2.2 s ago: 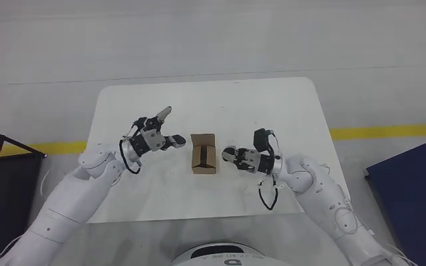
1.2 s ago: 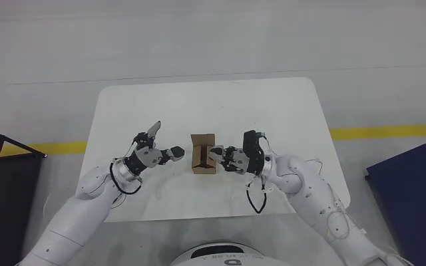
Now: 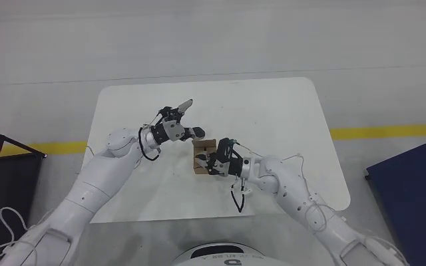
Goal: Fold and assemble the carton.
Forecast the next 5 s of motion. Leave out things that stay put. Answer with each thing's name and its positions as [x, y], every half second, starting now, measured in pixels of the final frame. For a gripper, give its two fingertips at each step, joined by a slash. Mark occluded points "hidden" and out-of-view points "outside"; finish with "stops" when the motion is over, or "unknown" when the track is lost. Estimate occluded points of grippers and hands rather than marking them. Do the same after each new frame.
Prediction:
brown cardboard carton: [205, 157] [205, 161] [206, 162] [206, 164] [206, 151] [205, 150] [205, 150] [204, 149] [201, 147] [198, 145] [197, 144]
robot's left gripper: [205, 133]/[192, 99] [206, 147]/[200, 113] [208, 151]/[207, 118] [208, 152]/[209, 120] [205, 150]/[207, 118] [203, 150]/[204, 118] [204, 150]/[205, 118] [189, 136]/[183, 104] [196, 141]/[190, 108] [200, 141]/[190, 106] [173, 138]/[164, 106]
robot's right gripper: [194, 159]/[194, 159] [190, 167]/[191, 167] [194, 180]/[194, 179] [201, 187]/[201, 187] [205, 165]/[206, 164] [217, 160]/[217, 160] [215, 156]/[216, 155] [213, 151]/[213, 150] [208, 146]/[208, 146] [203, 145]/[203, 144] [203, 143]/[203, 143]

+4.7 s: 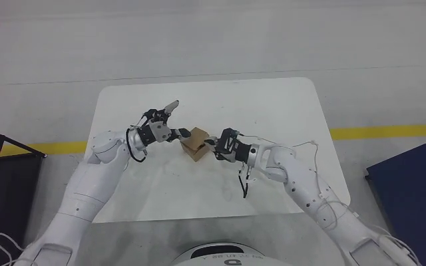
brown cardboard carton: [196, 144] [197, 144] [198, 143] [199, 143] [200, 143] [202, 145] stops
robot's left gripper: [191, 134]/[178, 101] [172, 142]/[165, 110] [178, 143]/[177, 112] [184, 146]/[186, 115] [179, 128]/[169, 95] [196, 138]/[197, 106] [196, 139]/[197, 107] [198, 139]/[195, 105] [198, 140]/[195, 106] [200, 142]/[200, 110] [201, 142]/[202, 110]
robot's right gripper: [203, 143]/[203, 142] [202, 139]/[202, 138] [199, 138]/[199, 137] [195, 138]/[195, 137] [207, 147]/[207, 147] [206, 154]/[206, 154] [219, 144]/[220, 143] [212, 144]/[212, 144] [208, 146]/[208, 145] [209, 148]/[209, 148] [211, 149]/[211, 149]

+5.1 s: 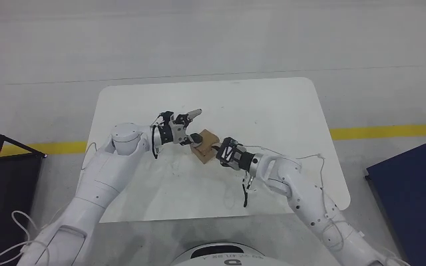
robot's left gripper: [201, 142]/[201, 109] [200, 141]/[200, 109] [200, 142]/[199, 109] [200, 142]/[199, 109] [200, 143]/[199, 110] [200, 144]/[199, 111] [201, 144]/[200, 111] [201, 145]/[203, 113] [201, 147]/[205, 115] [203, 145]/[205, 112] [162, 123]/[145, 87]
robot's right gripper: [211, 149]/[211, 148] [212, 153]/[225, 133] [210, 150]/[222, 132] [208, 154]/[222, 130] [207, 151]/[220, 131] [204, 149]/[217, 129] [205, 148]/[217, 130] [209, 152]/[223, 132] [210, 136]/[224, 121] [208, 135]/[223, 120] [211, 125]/[211, 124]

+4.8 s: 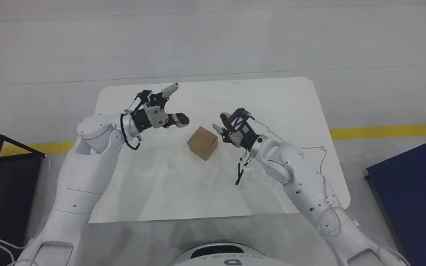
brown cardboard carton: [202, 143] [202, 143] [202, 143] [202, 143] [202, 143] [204, 144] [216, 150] [216, 153] [208, 158] [206, 160] [208, 155]
robot's left gripper: [189, 120]/[178, 84] [149, 137]/[129, 104] [149, 137]/[129, 104] [149, 137]/[129, 104] [147, 139]/[135, 106] [182, 129]/[188, 98] [204, 129]/[207, 96] [179, 135]/[177, 100] [182, 149]/[185, 116] [190, 155]/[198, 123] [192, 147]/[199, 116]
robot's right gripper: [210, 127]/[221, 115] [201, 130]/[201, 130] [198, 135]/[198, 135] [212, 134]/[213, 133] [246, 154]/[246, 154] [264, 163]/[264, 163] [249, 156]/[249, 156] [237, 140]/[237, 140] [219, 155]/[219, 155] [220, 156]/[220, 156] [221, 149]/[222, 149]

